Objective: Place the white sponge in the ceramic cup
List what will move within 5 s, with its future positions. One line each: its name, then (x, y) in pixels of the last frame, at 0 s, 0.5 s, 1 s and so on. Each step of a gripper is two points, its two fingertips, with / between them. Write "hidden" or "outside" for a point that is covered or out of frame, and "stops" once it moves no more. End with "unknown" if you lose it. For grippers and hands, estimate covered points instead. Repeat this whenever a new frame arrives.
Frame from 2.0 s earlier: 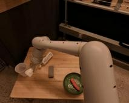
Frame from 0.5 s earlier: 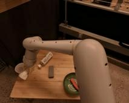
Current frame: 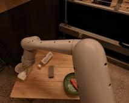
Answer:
white sponge: (22, 76) (22, 72) (21, 68) (21, 67) (20, 66) (20, 66) (19, 65) (19, 65) (19, 66) stops
robot's right gripper: (26, 75)/(23, 73) (25, 71)/(22, 69) (25, 68)/(22, 65) (24, 65)/(22, 63) (23, 64)/(21, 62) (22, 63)/(20, 61) (22, 64)/(20, 62) (23, 64)/(20, 62) (23, 65)/(21, 63) stops

